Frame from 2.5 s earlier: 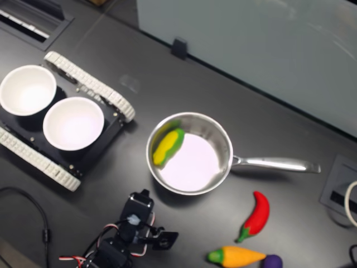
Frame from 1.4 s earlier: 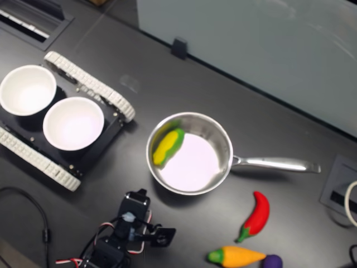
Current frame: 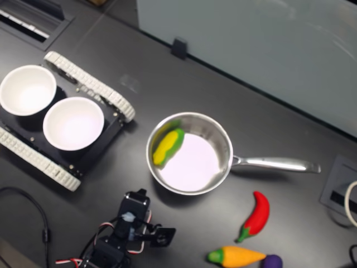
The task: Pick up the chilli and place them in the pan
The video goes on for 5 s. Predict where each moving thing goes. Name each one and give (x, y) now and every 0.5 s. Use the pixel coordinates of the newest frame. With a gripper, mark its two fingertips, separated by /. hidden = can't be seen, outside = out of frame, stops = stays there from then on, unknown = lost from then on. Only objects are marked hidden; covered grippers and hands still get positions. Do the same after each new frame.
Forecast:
black robot gripper: (143, 190)/(142, 194) (143, 192)/(142, 196) (143, 198)/(142, 202) (147, 198)/(146, 202) (160, 197)/(158, 202) (173, 196)/(171, 201) (193, 198)/(189, 203) (217, 201)/(213, 206) (239, 208)/(234, 213) (255, 205)/(250, 213) (273, 204)/(262, 219)

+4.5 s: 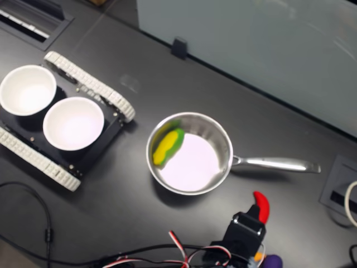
black robot gripper: (255, 205)/(250, 213) (273, 204)/(262, 219) (275, 204)/(265, 224) (272, 206)/(265, 229) (260, 203)/(261, 227) (255, 201)/(259, 225) (253, 203)/(260, 226) (248, 203)/(258, 224) (244, 204)/(258, 224) (243, 205)/(257, 223) (248, 207)/(258, 223)

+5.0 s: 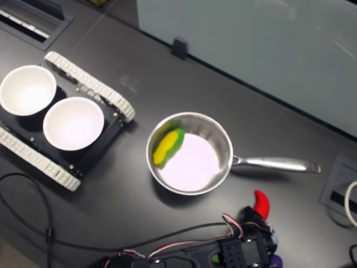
red chilli pepper: (257, 215) (260, 217) (270, 203) (276, 192) (281, 182) (287, 171) (262, 159) (237, 147) (213, 139) (197, 138) (198, 147)
black robot gripper: (248, 207)/(258, 223) (256, 210)/(262, 223) (268, 197)/(269, 209) (274, 186)/(272, 199) (280, 174)/(276, 188) (286, 162)/(279, 177) (262, 151)/(256, 166) (238, 140)/(233, 154) (215, 132)/(211, 146) (198, 132)/(196, 146) (200, 139)/(197, 153)

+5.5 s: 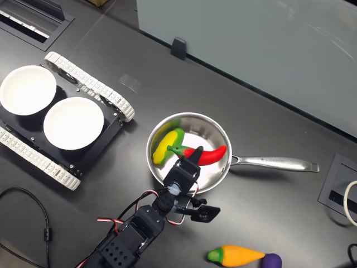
red chilli pepper: (200, 155) (182, 158) (187, 150) (182, 159) (179, 163) stops
black robot gripper: (201, 147)/(198, 160) (204, 142)/(193, 166) (213, 141)/(196, 170) (193, 148)/(181, 174) (168, 161)/(160, 185) (151, 172)/(145, 194) (141, 182)/(136, 198) (141, 183)/(139, 193) (145, 192)/(143, 196) stops

